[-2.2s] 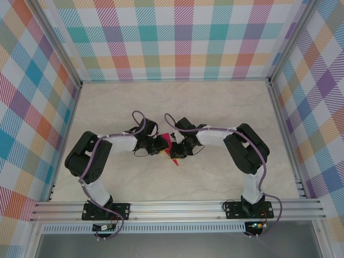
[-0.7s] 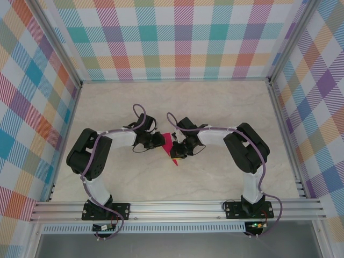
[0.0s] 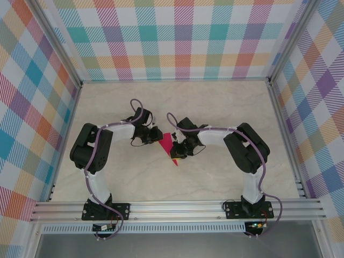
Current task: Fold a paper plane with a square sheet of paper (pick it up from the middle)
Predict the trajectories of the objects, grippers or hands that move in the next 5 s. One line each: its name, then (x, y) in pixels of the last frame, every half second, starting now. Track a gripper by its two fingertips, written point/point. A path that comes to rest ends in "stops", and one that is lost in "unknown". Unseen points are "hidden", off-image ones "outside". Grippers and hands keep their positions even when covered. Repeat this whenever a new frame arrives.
robot's left gripper: (159, 139)/(161, 138) (159, 139)/(161, 138) (152, 125)/(154, 124) (160, 137)/(162, 136) (167, 147)/(168, 147) (166, 146)/(167, 146) (162, 140)/(163, 140) (153, 132)/(153, 132) (139, 127)/(143, 125) (138, 138)/(148, 134) (160, 141)/(172, 139)
robot's right gripper: (172, 159)/(173, 159) (172, 159)/(173, 159) (172, 159)/(173, 159) (172, 159)/(173, 159) (172, 159)/(173, 159) (172, 160)/(173, 160) (173, 160)/(173, 160) (172, 160)/(173, 160) (170, 153)/(176, 154) (186, 139)/(200, 140) (195, 144)/(212, 146)

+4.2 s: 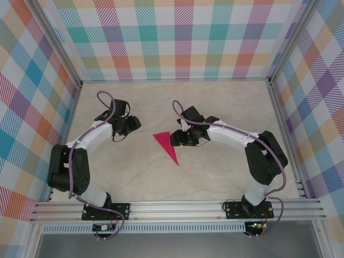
red folded paper: (167, 145) (167, 145) (167, 145) (167, 145) (167, 144) (175, 133) (186, 138) (184, 143) stops
robot's left gripper: (133, 129)/(139, 125) (149, 140)/(160, 137) (161, 143)/(171, 141) (158, 146)/(165, 145) (162, 146)/(163, 145) (167, 130)/(167, 130) (179, 136)/(179, 136) (178, 142)/(178, 142) stops
robot's right gripper: (172, 144)/(182, 143) (191, 144)/(207, 145) (195, 143)/(212, 146) (194, 143)/(212, 146) (194, 144)/(212, 146) (197, 142)/(214, 146) (198, 135)/(214, 139) (189, 143)/(197, 146) (182, 146)/(189, 148) (180, 149)/(188, 150) (181, 152)/(188, 152)

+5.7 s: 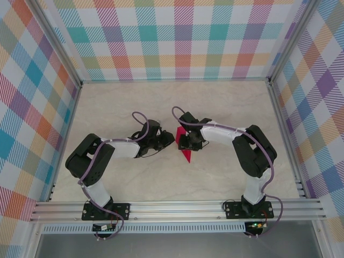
red folded paper: (183, 143) (184, 143) (185, 142) (185, 141) (186, 139) (187, 131) (188, 124) (188, 120) stops
robot's left gripper: (172, 140)/(174, 139) (171, 141)/(173, 140) (145, 145)/(156, 138) (132, 149)/(145, 141) (126, 152)/(143, 143) (124, 152)/(142, 144) (124, 151)/(142, 143) (110, 135)/(129, 127) (91, 139)/(110, 131) (95, 137)/(114, 132) (105, 131)/(123, 129)
robot's right gripper: (182, 148)/(188, 149) (184, 147)/(187, 147) (185, 146)/(187, 146) (184, 146)/(187, 146) (185, 140)/(186, 140) (190, 121)/(191, 121) (187, 125)/(191, 125) (194, 99)/(213, 101) (234, 123)/(253, 129) (229, 125)/(248, 127) (228, 124)/(246, 125)

